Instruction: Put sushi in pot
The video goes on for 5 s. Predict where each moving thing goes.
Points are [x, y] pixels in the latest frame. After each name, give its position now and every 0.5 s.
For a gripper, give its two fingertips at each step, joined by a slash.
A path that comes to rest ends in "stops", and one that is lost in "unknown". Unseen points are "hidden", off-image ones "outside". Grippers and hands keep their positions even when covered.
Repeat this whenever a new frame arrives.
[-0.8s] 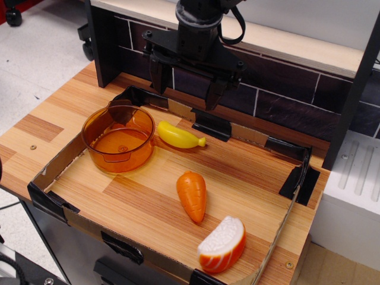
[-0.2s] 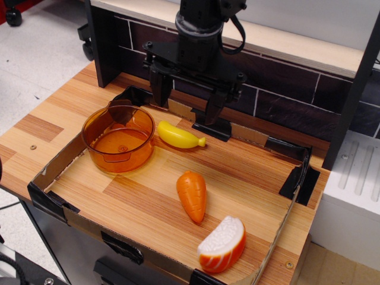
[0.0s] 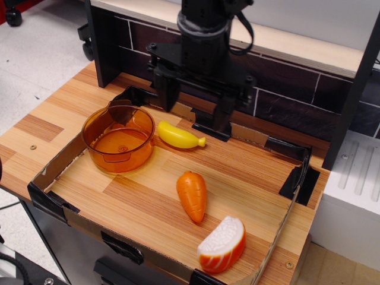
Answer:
orange and white toy salmon sushi: [222, 245] [222, 245] [222, 245] [222, 245] [222, 245] [218, 230] [212, 206] [196, 177] [139, 130] [117, 120] [116, 120]
black two-finger gripper: [167, 111]/[219, 130] [174, 166]/[225, 194] [181, 208]/[228, 241] [185, 229]/[229, 264] [187, 245]/[230, 281] [188, 237]/[228, 269] [186, 214]/[223, 243] [173, 188]/[208, 212] [117, 144]/[152, 159] [96, 134]/[130, 146] [95, 134]/[129, 143]

